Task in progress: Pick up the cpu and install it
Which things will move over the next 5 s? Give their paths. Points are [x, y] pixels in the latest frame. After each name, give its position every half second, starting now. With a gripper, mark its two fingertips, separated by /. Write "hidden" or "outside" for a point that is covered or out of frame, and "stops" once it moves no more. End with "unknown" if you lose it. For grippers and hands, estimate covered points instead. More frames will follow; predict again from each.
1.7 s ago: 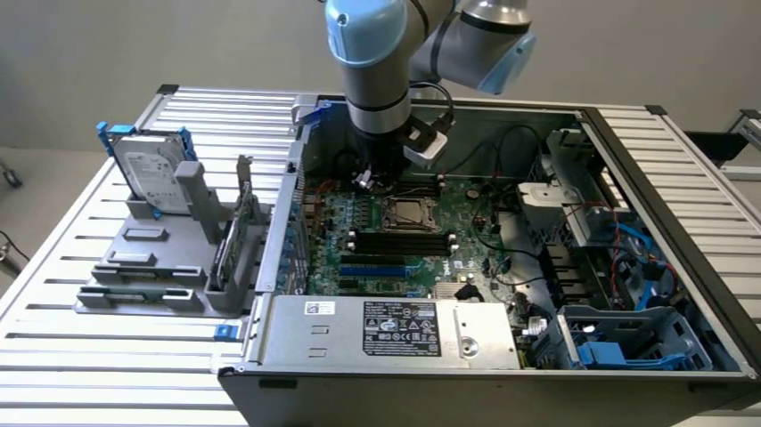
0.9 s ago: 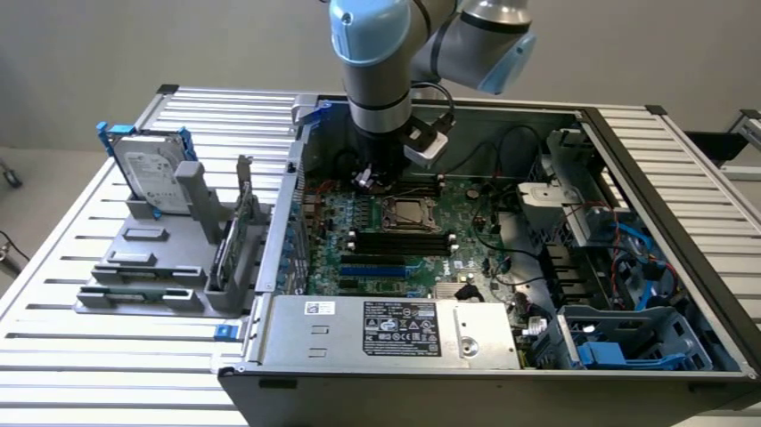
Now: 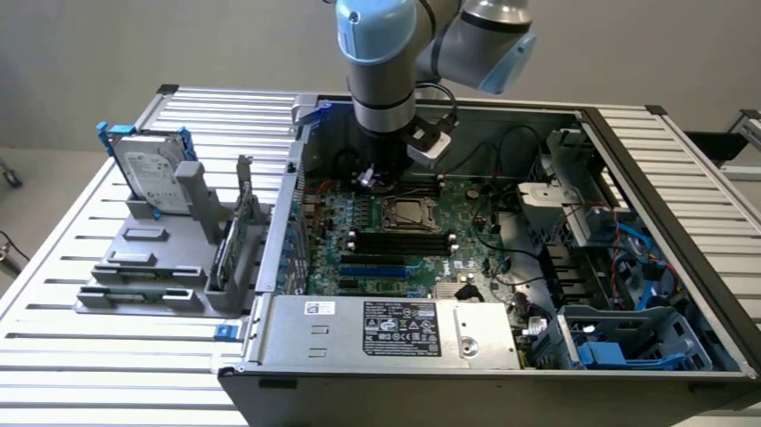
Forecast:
gripper: [394, 191]/[394, 191] [397, 191]/[397, 191] [398, 192]/[399, 192] [400, 192]/[400, 192] [402, 193]/[402, 192] [404, 193]/[404, 193] [406, 193]/[406, 193] stops

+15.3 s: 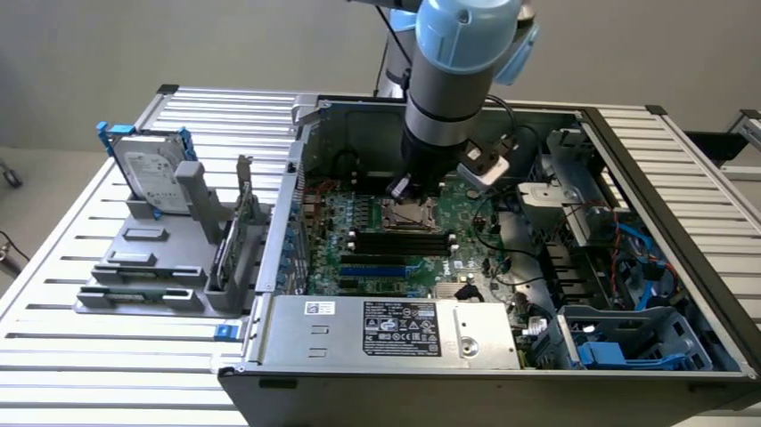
gripper: [419, 201]/[419, 201] [419, 205]/[419, 205] [416, 208]/[416, 208] [411, 210]/[411, 210] [405, 211]/[406, 211] [401, 212]/[401, 211] [398, 211]/[398, 211] [392, 211]/[392, 211] [385, 210]/[385, 210] stops

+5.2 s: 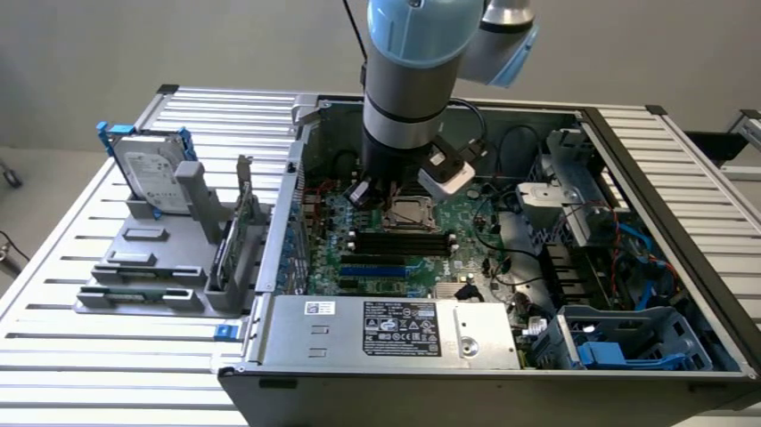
gripper: [385, 206]/[385, 205] [386, 206]/[386, 206] [387, 207]/[388, 207] [389, 210]/[389, 210] [389, 214]/[389, 214] [387, 216]/[388, 216] [385, 217]/[386, 217] [384, 219]/[384, 219] stops

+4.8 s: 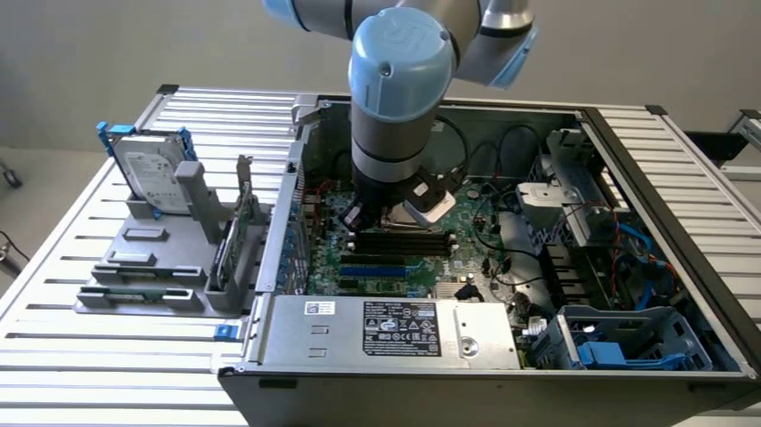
gripper: [379, 222]/[379, 222] [379, 222]/[380, 222] [380, 223]/[380, 223] [380, 223]/[380, 223] [380, 223]/[380, 223] [380, 223]/[380, 223] [380, 223]/[381, 223] [380, 225]/[381, 224] [380, 221]/[380, 220] [377, 212]/[377, 212] [374, 206]/[374, 206]

